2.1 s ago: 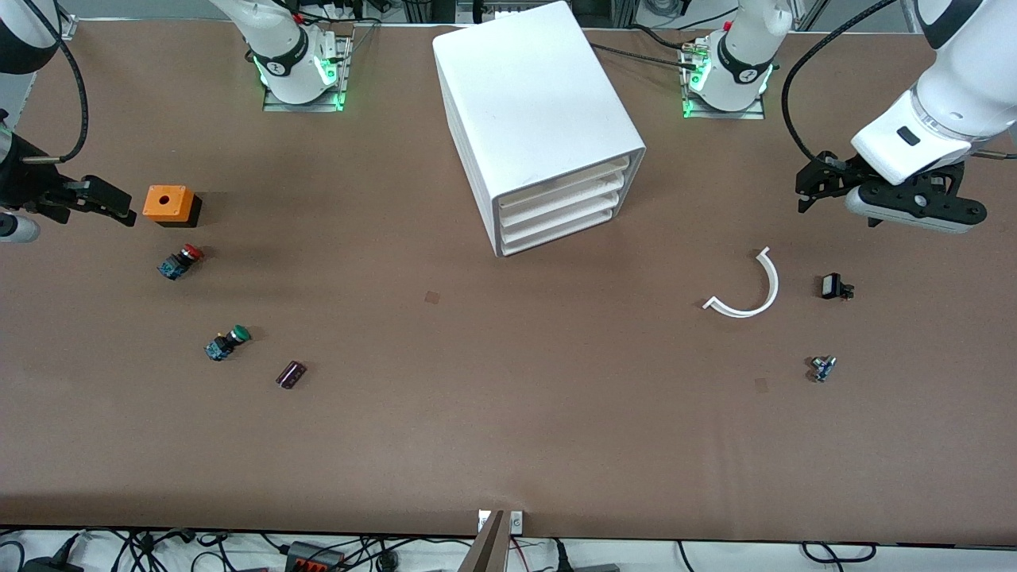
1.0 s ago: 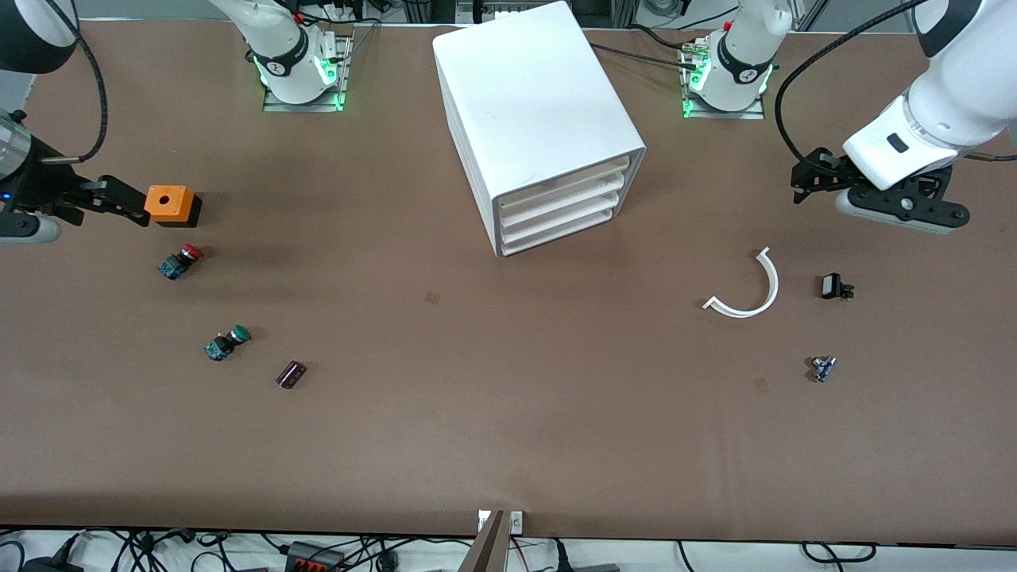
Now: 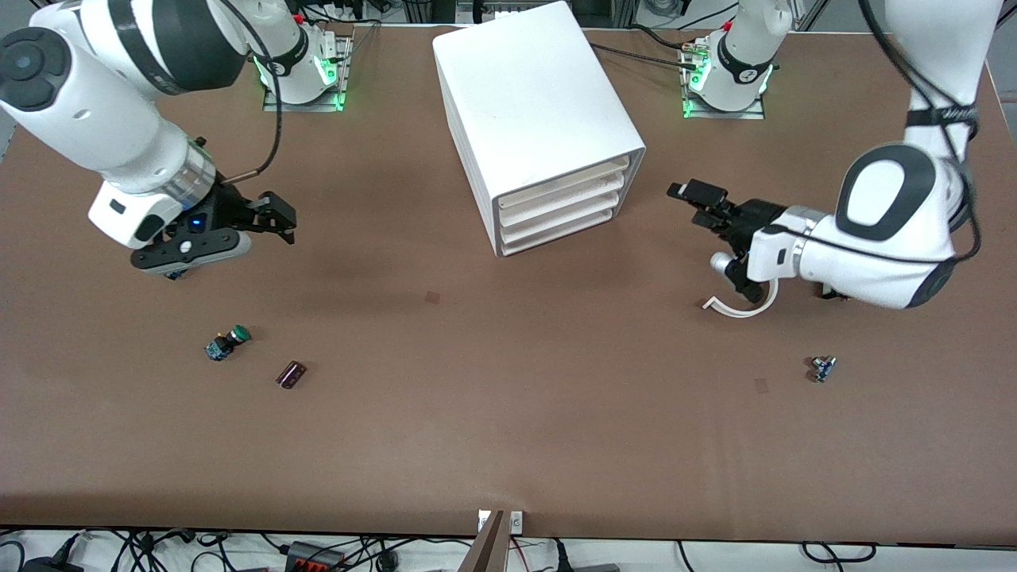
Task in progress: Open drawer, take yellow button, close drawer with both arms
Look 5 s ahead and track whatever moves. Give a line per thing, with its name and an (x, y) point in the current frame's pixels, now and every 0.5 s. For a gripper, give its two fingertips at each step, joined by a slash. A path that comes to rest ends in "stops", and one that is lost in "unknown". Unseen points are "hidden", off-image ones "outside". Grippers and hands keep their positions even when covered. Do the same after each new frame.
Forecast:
white drawer: (542, 130) (542, 130) (542, 130) (542, 130) (545, 137) (558, 168) (573, 201) stops
yellow push button: hidden hidden hidden hidden (545, 173) (557, 198) (573, 228) stops
robot's left gripper: (670, 189)/(693, 215) (624, 210)/(627, 234) (593, 179)/(593, 196) (592, 169)/(591, 183) (589, 172)/(589, 176) (609, 216)/(609, 221) (622, 237)/(624, 247) (649, 239)/(669, 256) (712, 255)/(760, 267) (721, 282)/(775, 289) (720, 298)/(772, 301)
robot's right gripper: (229, 253)/(286, 241) (239, 256)/(296, 243) (263, 265)/(321, 250) (320, 277)/(374, 259) (358, 263)/(413, 246) (390, 272)/(446, 255) (447, 275)/(499, 257) (511, 257)/(560, 239) (541, 260)/(584, 243) (557, 251)/(597, 234) (557, 254)/(594, 238)

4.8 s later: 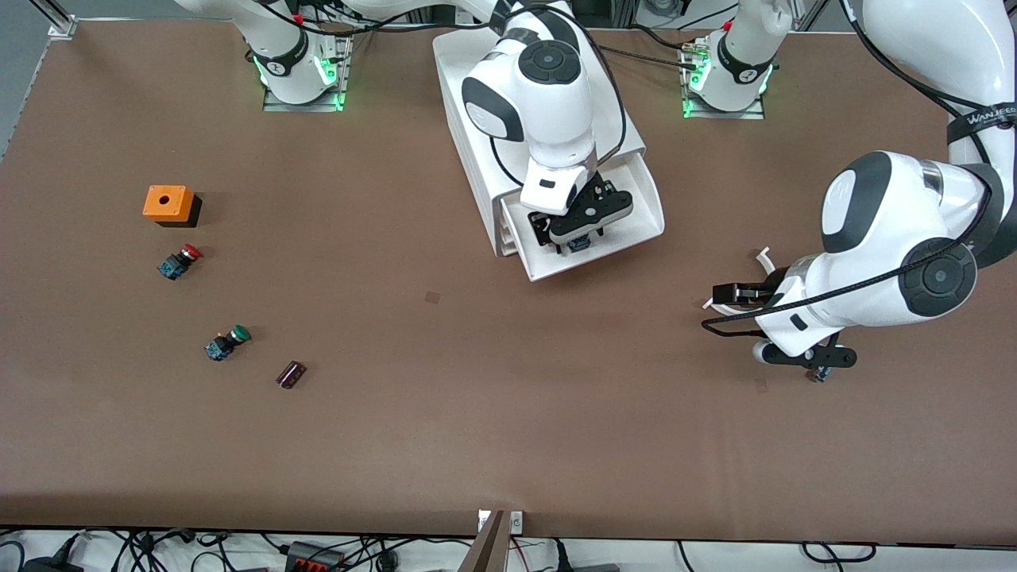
white drawer: (574, 202) (574, 202) (574, 202) (574, 202) (574, 202) (574, 202) (573, 200) (551, 151) (542, 130) stops
yellow push button: (574, 229) (574, 229) (548, 243) (522, 258) hidden (355, 305) (316, 299) (322, 294) (325, 294) stops
robot's left gripper: (718, 298)/(771, 301) (718, 298)/(771, 301) (718, 298)/(770, 300) (712, 296)/(763, 299) (678, 316)/(726, 305) (620, 305)/(665, 292) (577, 277)/(619, 261) (546, 225)/(588, 212) (543, 207)/(586, 195) (584, 246)/(630, 236) (685, 267)/(741, 265)
robot's right gripper: (558, 251)/(597, 235) (562, 251)/(593, 238) (563, 251)/(583, 242) (548, 265)/(571, 258) (406, 317)/(431, 316) (338, 325)/(361, 323) (311, 316)/(331, 313) (317, 310)/(336, 308) stops

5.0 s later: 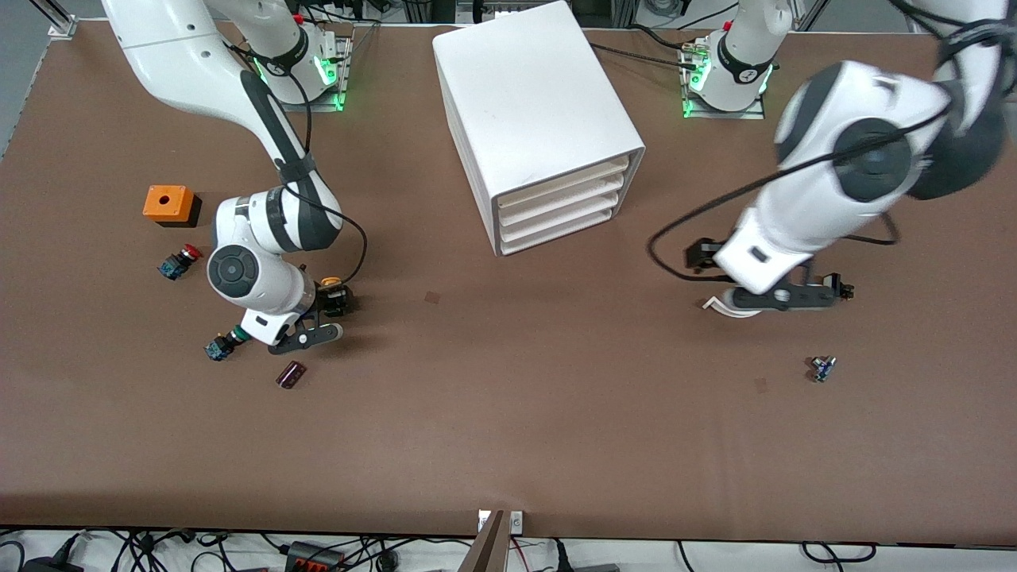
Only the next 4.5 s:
robot's left gripper: (699, 268)/(756, 267) (801, 249)/(865, 252) (809, 226)/(873, 230) (833, 207)/(898, 214) stops
robot's right gripper: (312, 315)/(342, 307) (259, 310)/(308, 303) (182, 298)/(240, 294) (100, 283)/(161, 287) (15, 257)/(78, 266) (16, 248)/(76, 256) (32, 237)/(92, 243) (30, 222)/(93, 228) stops

